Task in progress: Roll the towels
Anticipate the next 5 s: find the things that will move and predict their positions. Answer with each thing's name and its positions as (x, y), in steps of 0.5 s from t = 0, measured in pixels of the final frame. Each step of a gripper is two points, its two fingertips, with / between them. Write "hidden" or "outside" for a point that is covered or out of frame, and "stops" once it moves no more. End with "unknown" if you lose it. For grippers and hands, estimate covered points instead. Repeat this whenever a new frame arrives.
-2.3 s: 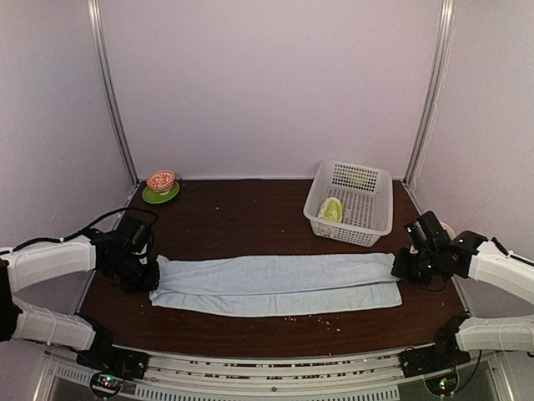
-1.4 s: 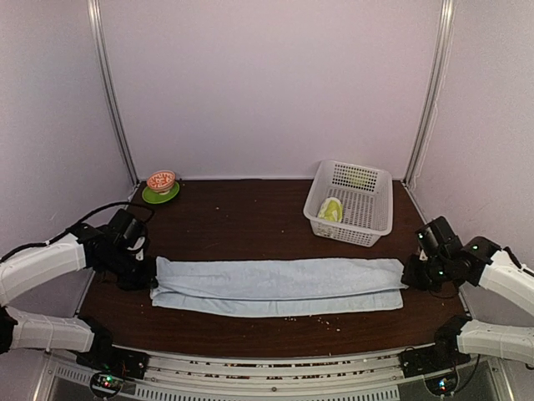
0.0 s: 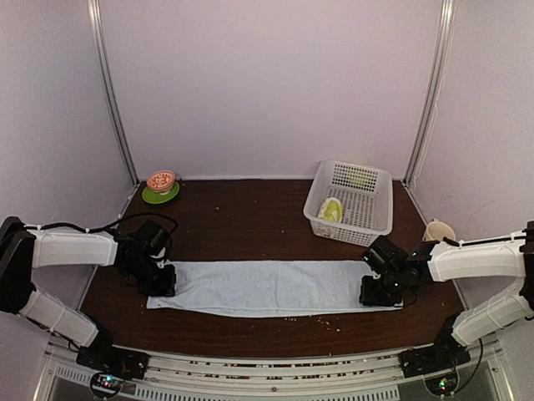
light blue towel: (275, 287) (275, 287) (275, 287) (273, 285) (273, 284) (272, 284) (272, 284) (272, 284) (273, 285) (289, 280) (296, 276)
left gripper: (169, 296)/(174, 292) (170, 281)/(177, 280) (173, 264)/(181, 263) (163, 264)/(170, 263) (160, 265)/(168, 263) (176, 274)/(184, 272) (185, 279)/(194, 277) (184, 273)/(194, 271) (184, 267)/(193, 264) (183, 267)/(192, 264) (191, 273)/(199, 270)
right gripper: (365, 305)/(360, 301) (361, 298)/(356, 293) (351, 288)/(346, 284) (351, 294)/(346, 291) (350, 294)/(344, 289) (373, 285)/(367, 281) (389, 288)/(382, 284) (391, 298)/(384, 293) (392, 298)/(385, 291) (404, 269)/(400, 264) (399, 248)/(395, 241)

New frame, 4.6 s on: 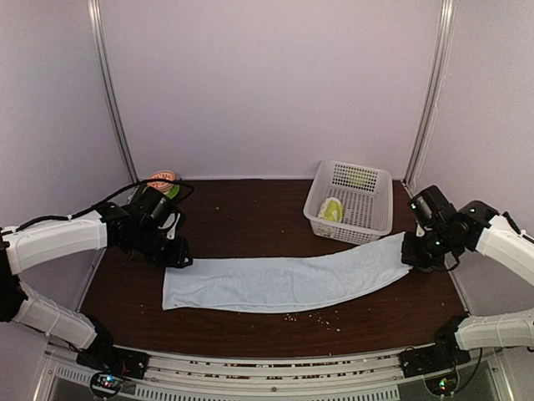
light blue towel: (291, 279) (297, 276) (271, 276) (253, 278) (244, 280) (240, 282) (240, 283) (239, 284) (240, 284) (249, 291) (263, 302)
left gripper: (183, 267)/(192, 264) (192, 274)/(200, 271) (172, 264)/(180, 258) (158, 266)/(166, 258) (152, 271)/(158, 262) (149, 273)/(155, 265) (147, 277)/(154, 268) (164, 275)/(171, 268) (187, 281)/(194, 278) (196, 298)/(204, 295) (201, 305)/(211, 300)
right gripper: (406, 264)/(402, 260) (398, 245)/(394, 238) (308, 238)/(304, 231) (248, 242)/(245, 236) (222, 251)/(219, 245) (206, 259)/(202, 254) (191, 269)/(185, 265) (227, 270)/(220, 265) (282, 289)/(274, 284) (311, 313)/(304, 307) (333, 310)/(327, 303)

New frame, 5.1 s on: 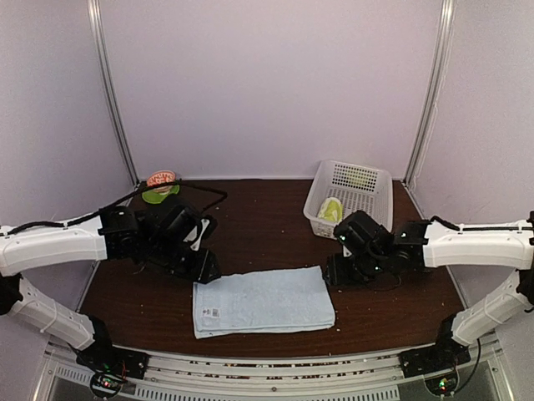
light blue towel: (263, 302) (263, 302) (254, 302) (254, 302) (256, 302) (274, 298) (277, 297) (273, 299) stops
left gripper: (206, 283)/(220, 277) (201, 285)/(208, 282) (198, 287)/(204, 284) (200, 282)/(208, 277) (199, 291)/(207, 285) (212, 296)/(219, 292) (219, 297)/(226, 293) (219, 295)/(227, 292) (224, 284)/(233, 280) (249, 264)/(263, 259) (278, 255)/(294, 252)
right gripper: (330, 285)/(324, 277) (311, 277)/(306, 273) (312, 275)/(306, 270) (319, 298)/(311, 291) (325, 309)/(318, 303) (337, 294)/(332, 286) (329, 303)/(324, 294) (315, 313)/(309, 305) (309, 315)/(300, 305) (313, 311)/(302, 301) (319, 304)/(306, 294)

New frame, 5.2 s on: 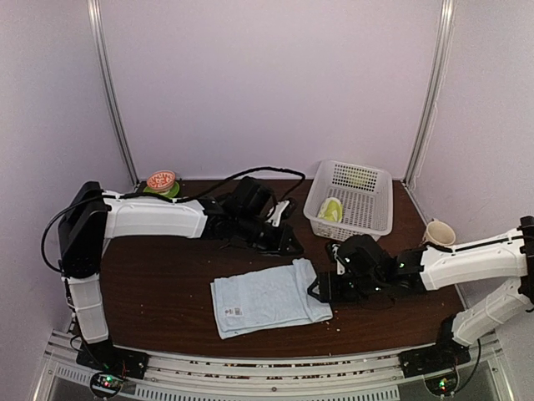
left gripper: (287, 255)/(303, 251) (297, 273)/(308, 271) (290, 272)/(298, 270) (290, 272)/(298, 270) (289, 272)/(297, 270) (279, 274)/(287, 271) (256, 281)/(264, 278) (245, 292)/(253, 289) (245, 292)/(253, 289) (246, 284)/(255, 281) (259, 264)/(273, 259)
right gripper: (321, 302)/(308, 291) (325, 313)/(312, 303) (315, 319)/(305, 311) (332, 298)/(321, 289) (324, 302)/(311, 294) (324, 301)/(315, 294) (319, 297)/(315, 289) (303, 297)/(298, 288) (288, 306)/(281, 297) (280, 312)/(269, 303) (281, 313)/(268, 304)

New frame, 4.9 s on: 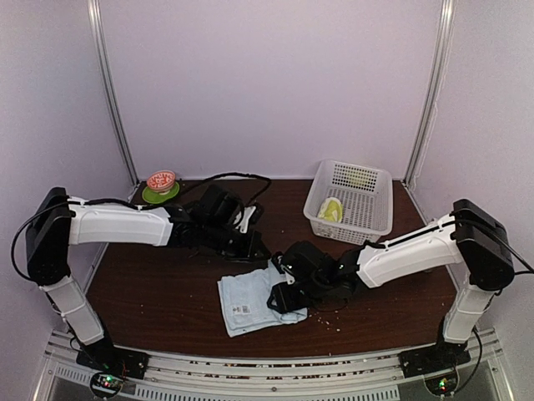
light blue towel: (261, 302) (261, 302) (261, 301) (260, 300) (261, 300) (260, 300) (266, 294) (270, 294) (268, 298) (265, 301) (262, 303)
left gripper: (255, 261)/(270, 256) (270, 273)/(282, 268) (269, 278)/(281, 274) (264, 282)/(276, 278) (262, 283)/(274, 279) (261, 285)/(273, 280) (256, 284)/(266, 279) (243, 291)/(253, 286) (239, 295)/(249, 290) (238, 297)/(248, 292) (235, 297)/(245, 292)
right gripper: (280, 313)/(268, 304) (282, 313)/(269, 304) (292, 307)/(276, 298) (293, 323)/(283, 316) (306, 299)/(295, 291) (300, 303)/(287, 296) (299, 294)/(289, 288) (295, 296)/(289, 289) (282, 304)/(276, 295) (272, 311)/(265, 301) (271, 316)/(261, 305)

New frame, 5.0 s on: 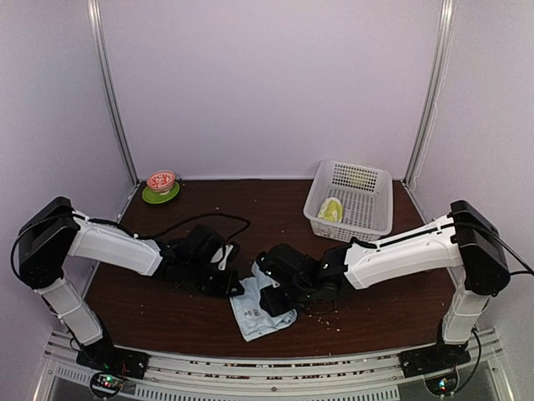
light blue towel: (262, 303) (252, 306) (247, 307) (245, 307) (242, 307) (240, 308) (239, 308) (240, 309) (243, 309) (240, 311) (234, 314)
left gripper: (234, 297)/(244, 292) (234, 299)/(244, 294) (231, 301)/(241, 296) (227, 302)/(236, 297) (222, 304)/(231, 299) (214, 298)/(223, 292) (215, 285)/(225, 277) (226, 287)/(236, 279) (227, 290)/(238, 283) (217, 294)/(228, 287) (205, 294)/(215, 287)
right gripper: (271, 317)/(260, 306) (262, 317)/(250, 308) (256, 317)/(242, 309) (250, 317)/(237, 309) (245, 317)/(232, 310) (240, 321)/(227, 314) (239, 322)/(226, 314) (242, 321)/(229, 314) (249, 321)/(236, 314) (249, 328)/(237, 319) (237, 339)/(226, 327)

